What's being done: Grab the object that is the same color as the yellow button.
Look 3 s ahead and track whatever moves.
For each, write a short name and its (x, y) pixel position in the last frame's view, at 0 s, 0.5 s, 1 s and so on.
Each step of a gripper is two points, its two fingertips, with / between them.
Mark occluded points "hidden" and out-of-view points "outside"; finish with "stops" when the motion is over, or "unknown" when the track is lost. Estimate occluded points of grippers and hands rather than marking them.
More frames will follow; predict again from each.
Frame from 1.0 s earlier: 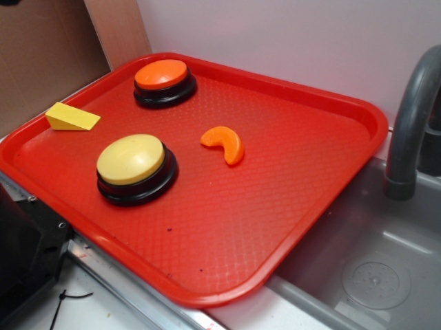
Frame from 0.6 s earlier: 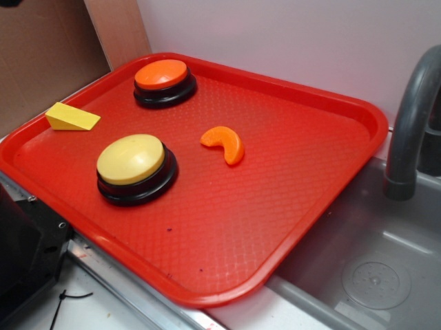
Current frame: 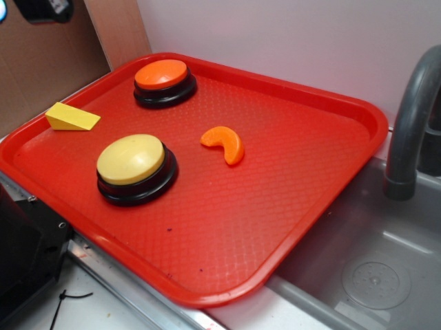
yellow wedge block: (71, 118) (71, 118) (71, 118) (71, 118) (72, 117) (76, 114) (92, 91)
robot's right gripper: (2, 19)/(55, 18) (33, 62)/(91, 45) (50, 101)/(88, 70) (56, 135)/(81, 104) (60, 134)/(86, 106) (62, 130)/(82, 109) (73, 104)/(106, 91)

